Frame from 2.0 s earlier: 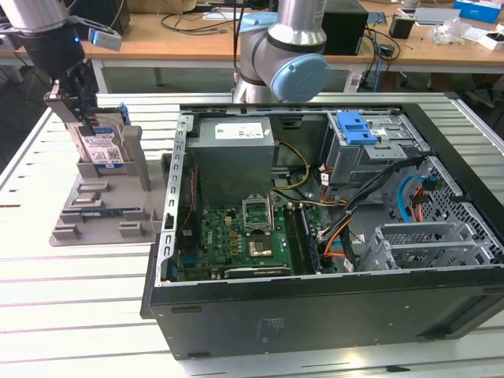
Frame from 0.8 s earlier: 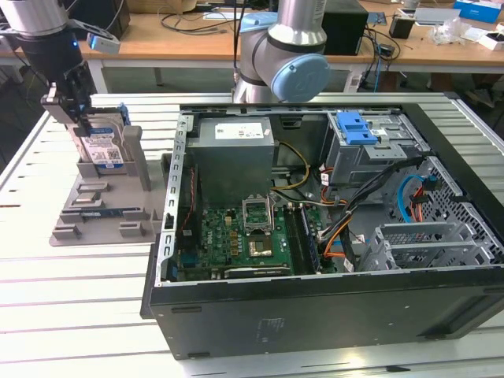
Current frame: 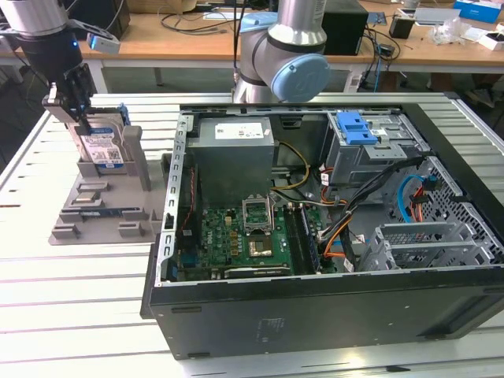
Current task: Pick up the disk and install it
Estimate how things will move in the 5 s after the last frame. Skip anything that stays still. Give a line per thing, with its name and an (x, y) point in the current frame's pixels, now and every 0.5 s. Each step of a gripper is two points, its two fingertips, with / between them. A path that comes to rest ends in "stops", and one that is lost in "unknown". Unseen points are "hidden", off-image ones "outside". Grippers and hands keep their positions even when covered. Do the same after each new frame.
hard disk in blue caddy: (103, 143) (103, 143) (102, 140) (99, 134) (97, 128) (94, 122) (92, 116) (90, 111) (88, 106) (86, 101) (84, 96)
black two-finger gripper: (84, 135)/(88, 128) (84, 135)/(88, 128) (83, 132)/(87, 125) (80, 125)/(84, 119) (77, 119)/(81, 112) (75, 112)/(78, 106) (72, 107)/(76, 100) (70, 101)/(74, 95) (67, 96)/(71, 90) (65, 92)/(69, 85) (63, 87)/(67, 81)

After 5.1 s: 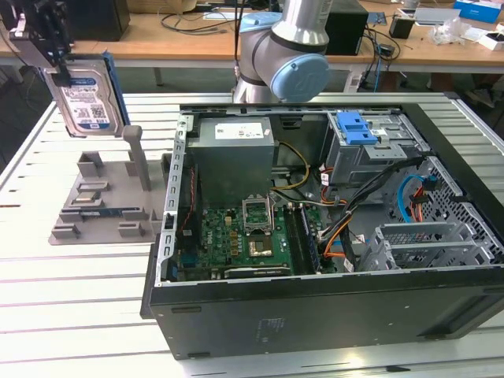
hard disk in blue caddy: (83, 95) (81, 87) (78, 80) (75, 72) (73, 64) (70, 57) (68, 51) (65, 44) (62, 35) (59, 26) (56, 18)
black two-finger gripper: (63, 86)/(67, 80) (59, 77)/(64, 71) (55, 69)/(60, 63) (52, 60)/(57, 54) (48, 51)/(53, 46) (45, 44)/(50, 38) (41, 37)/(47, 32) (38, 28)/(43, 24) (34, 18)/(39, 14) outside outside

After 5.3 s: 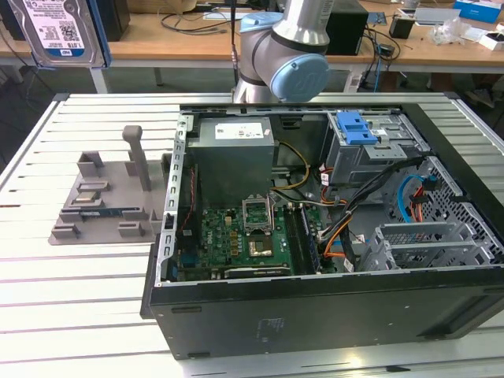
hard disk in blue caddy: (54, 13) (56, 13) (67, 13) (85, 13) (99, 13) (109, 15) (115, 16) (120, 17) (126, 19) (132, 21) (138, 23)

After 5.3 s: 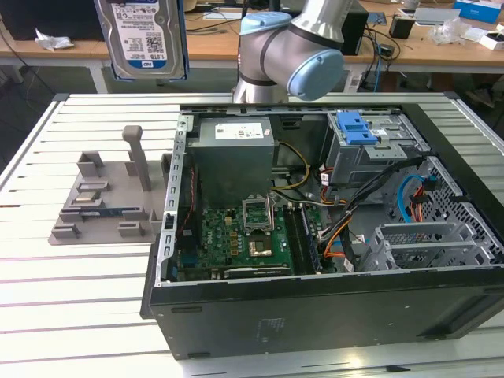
hard disk in blue caddy: (141, 24) (141, 26) (141, 29) (142, 32) (142, 34) (142, 37) (143, 38) (143, 40) (143, 42) stops
black two-finger gripper: (116, 2)/(119, 0) (116, 4)/(119, 1) (115, 6)/(119, 3) (115, 9)/(118, 4) (115, 11)/(118, 5) (115, 13)/(118, 7) (115, 15)/(118, 8) (115, 16)/(118, 10) (115, 18)/(118, 11) stops

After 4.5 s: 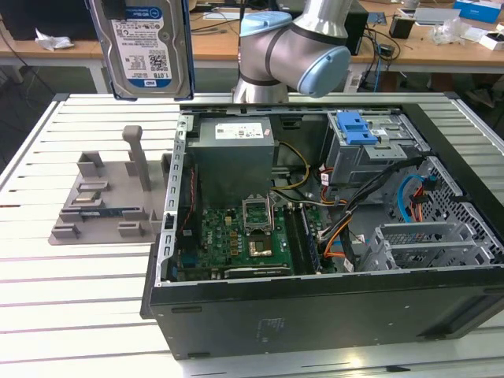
hard disk in blue caddy: (143, 43) (144, 45) (144, 46) (145, 47) (145, 49) (145, 51) (146, 52) (146, 57) (146, 62) (151, 64) (164, 65)
black two-finger gripper: (116, 19)/(119, 13) (116, 20)/(119, 14) (116, 21)/(119, 15) (116, 23)/(119, 16) (117, 24)/(120, 18) (117, 26)/(121, 19) (117, 28)/(121, 21) (117, 32)/(121, 25) (117, 36)/(121, 29) (123, 38)/(126, 31) (137, 39)/(140, 32)

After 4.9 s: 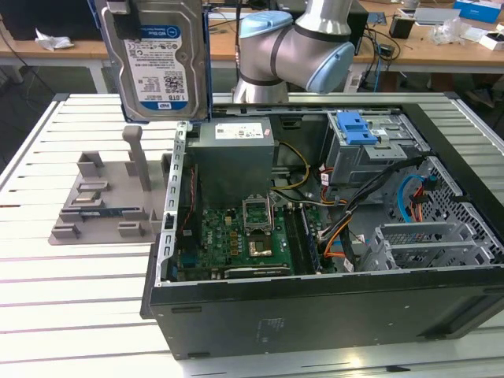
hard disk in blue caddy: (157, 65) (193, 65) (210, 65) (223, 65) (236, 65) (250, 65) (264, 65) (277, 65) (289, 65) (300, 65) (310, 65)
black two-finger gripper: (129, 39)/(132, 32) (168, 39)/(170, 32) (186, 39)/(188, 32) (200, 39)/(201, 32) (214, 39)/(215, 32) (229, 40)/(230, 33) (245, 40)/(245, 33) (259, 40)/(259, 33) (272, 41)/(271, 33) (284, 41)/(283, 34) (295, 41)/(293, 34)

